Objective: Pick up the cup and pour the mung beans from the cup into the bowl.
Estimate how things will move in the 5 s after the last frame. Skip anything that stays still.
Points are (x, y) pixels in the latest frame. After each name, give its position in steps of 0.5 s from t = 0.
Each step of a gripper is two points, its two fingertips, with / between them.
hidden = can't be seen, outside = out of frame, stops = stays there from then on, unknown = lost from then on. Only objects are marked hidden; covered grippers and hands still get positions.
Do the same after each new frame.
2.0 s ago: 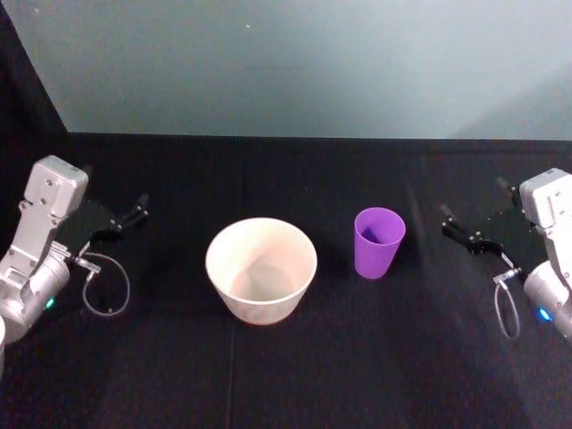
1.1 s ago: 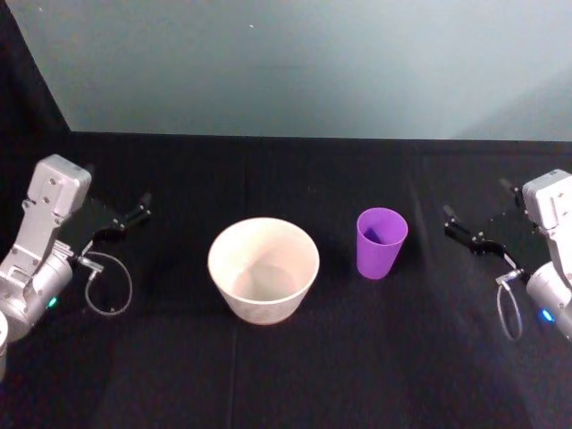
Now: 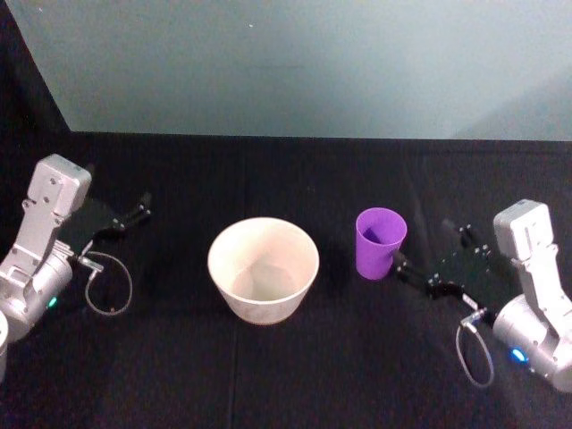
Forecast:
purple plastic cup: (379, 243) (376, 243) (375, 242) (378, 228) (383, 210) (385, 199) stops
robot's right gripper: (392, 254)/(438, 224) (361, 258)/(406, 229) (343, 240)/(386, 215) (351, 216)/(386, 197) (358, 190)/(395, 172) stops

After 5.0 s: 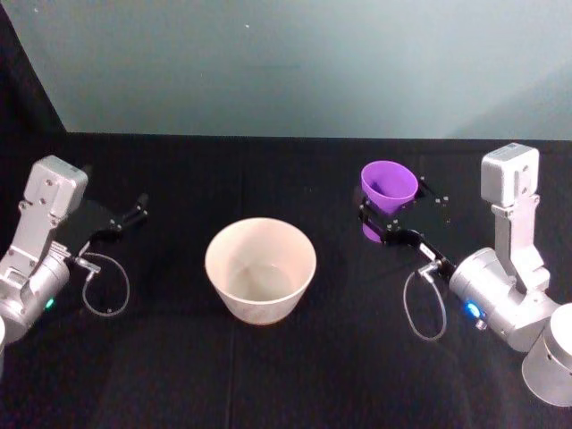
purple plastic cup: (386, 200) (390, 201) (390, 201) (390, 201) (388, 200) (370, 196) (346, 198) (327, 200) (308, 203) (303, 205) (299, 208)
green mung beans: hidden hidden hidden hidden hidden (382, 207) hidden hidden hidden hidden (289, 223)
robot's right gripper: (358, 190)/(395, 173) (358, 190)/(395, 173) (358, 190)/(395, 173) (358, 190)/(395, 173) (358, 191)/(395, 172) (337, 208)/(369, 174) (318, 211)/(340, 169) (295, 213)/(306, 169) (287, 223)/(287, 180) (284, 227)/(277, 186) (281, 231)/(271, 191)

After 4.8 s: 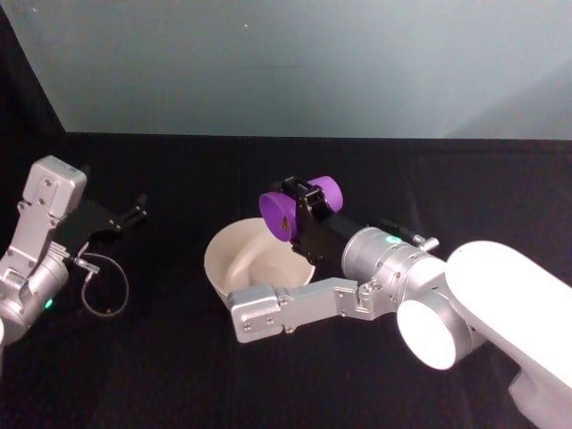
purple plastic cup: (300, 206) (296, 209) (293, 211) (293, 210) (293, 209) (294, 209) (296, 209) (296, 207) (289, 207) (283, 206) (277, 205)
green mung beans: (291, 221) (284, 227) (276, 235) (267, 256) (266, 265) (265, 270) (265, 273) (265, 274) (265, 276) stops
robot's right gripper: (283, 228)/(274, 189) (281, 233)/(268, 194) (279, 234)/(265, 197) (280, 234)/(265, 197) (279, 233)/(264, 196) (279, 233)/(264, 197) (280, 233)/(263, 197) (283, 231)/(264, 196) (286, 227)/(261, 198) (286, 222)/(247, 211) (286, 218)/(243, 221)

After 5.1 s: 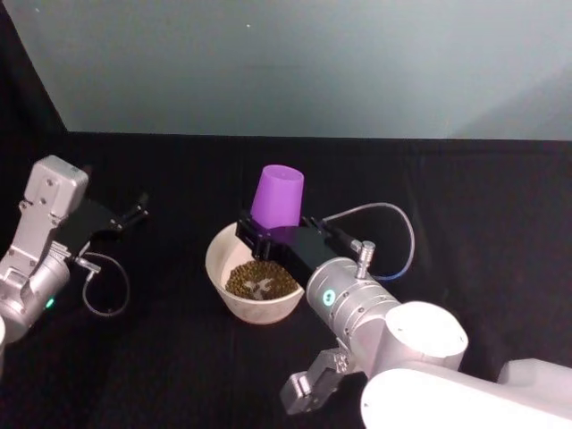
purple plastic cup: (276, 205) (293, 172) (349, 135) (372, 157) (379, 178) (377, 190) (377, 187) (369, 215) (366, 229) (365, 237) (366, 242)
robot's right gripper: (287, 218)/(244, 220) (282, 192)/(260, 160) (325, 149)/(358, 110) (348, 161)/(388, 132) (353, 185)/(392, 163) (349, 191)/(388, 168) (350, 178)/(389, 156) (344, 208)/(378, 190) (338, 223)/(372, 205) (339, 225)/(372, 207) (335, 228)/(381, 204)

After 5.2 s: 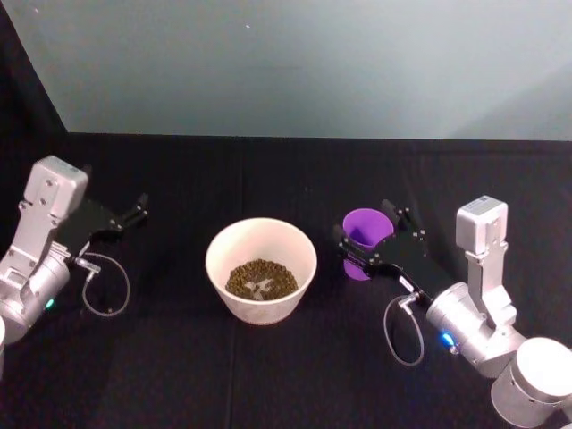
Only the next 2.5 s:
robot's right gripper: (336, 227)/(382, 203) (356, 182)/(407, 158) (424, 170)/(478, 152) (427, 215)/(478, 200) stops

